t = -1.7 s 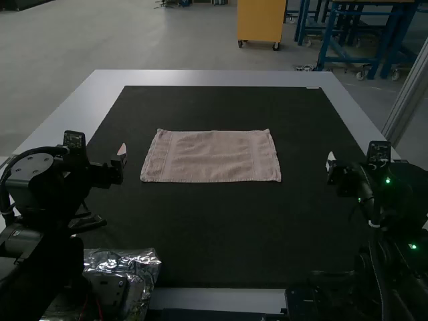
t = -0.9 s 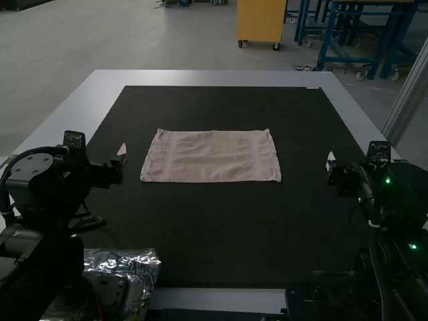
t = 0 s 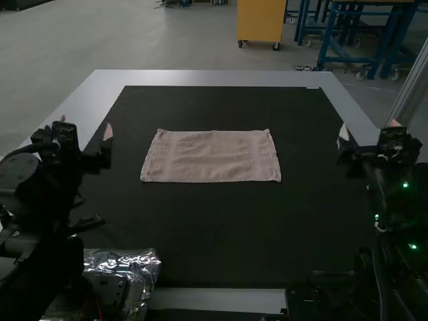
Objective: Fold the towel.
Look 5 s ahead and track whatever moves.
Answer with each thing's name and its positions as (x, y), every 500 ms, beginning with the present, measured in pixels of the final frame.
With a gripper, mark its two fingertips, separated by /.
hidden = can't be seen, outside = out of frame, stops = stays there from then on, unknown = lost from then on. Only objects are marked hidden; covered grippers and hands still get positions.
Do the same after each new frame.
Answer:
robot's left gripper: (65, 123)/(107, 128) (43, 82)/(93, 89) (100, 125)/(132, 132) (115, 148)/(145, 150) (119, 148)/(148, 150) (127, 147)/(153, 149) (133, 144)/(159, 145) (133, 143)/(158, 144) (137, 142)/(161, 143) (155, 143)/(155, 143) (154, 141)/(154, 141)
robot's right gripper: (348, 128)/(394, 123) (367, 83)/(422, 73) (318, 122)/(351, 119) (306, 148)/(335, 144) (285, 149)/(311, 144) (269, 144)/(292, 139) (263, 147)/(285, 142) (260, 139)/(281, 135) (259, 141)/(280, 136) (267, 140)/(267, 140) (271, 136)/(271, 136)

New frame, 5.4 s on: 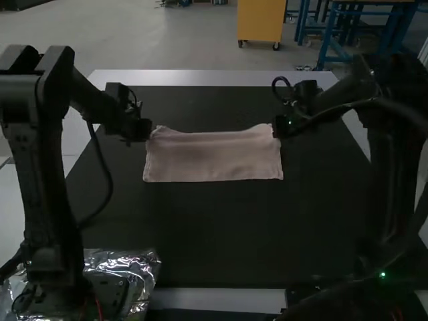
pink towel: (213, 155) (212, 160) (212, 166) (213, 174) (213, 174) (213, 174) (241, 167) (223, 170) (212, 171) (205, 171) (200, 172)
robot's left gripper: (148, 138)/(148, 138) (142, 136)/(142, 136) (138, 157)/(138, 157) (121, 168)/(147, 167) (121, 156)/(147, 154) (121, 155)/(147, 153) (120, 154)/(146, 152) (118, 150)/(145, 149) (118, 148)/(145, 147) (118, 146)/(145, 145) (116, 144)/(143, 143)
robot's right gripper: (274, 130)/(274, 130) (278, 137)/(278, 137) (279, 160)/(279, 160) (274, 164)/(294, 163) (267, 161)/(287, 158) (273, 171)/(274, 170) (300, 150)/(300, 150) (248, 153)/(248, 153) (214, 158)/(214, 158) (192, 159)/(192, 159) (168, 159)/(186, 154)

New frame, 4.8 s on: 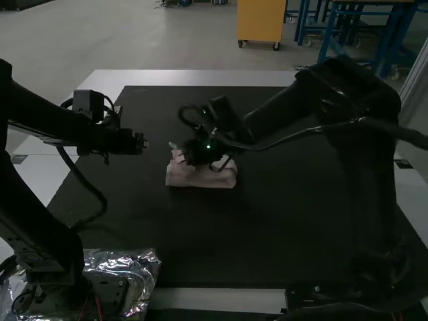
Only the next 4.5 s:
robot's left gripper: (118, 146)/(145, 145) (115, 142)/(142, 141) (111, 143)/(139, 141) (118, 111)/(148, 111) (91, 61)/(128, 61) (39, 39)/(87, 39) outside/(49, 54) (59, 95)/(104, 102) (91, 141)/(127, 149) (92, 143)/(128, 150)
robot's right gripper: (177, 161)/(184, 159) (180, 135)/(180, 135) (194, 160)/(194, 160) (197, 170)/(197, 170) (233, 61)/(260, 59) (334, 26)/(374, 26) (403, 43)/outside (345, 106)/(388, 104) (327, 156)/(364, 155) (327, 156)/(364, 154)

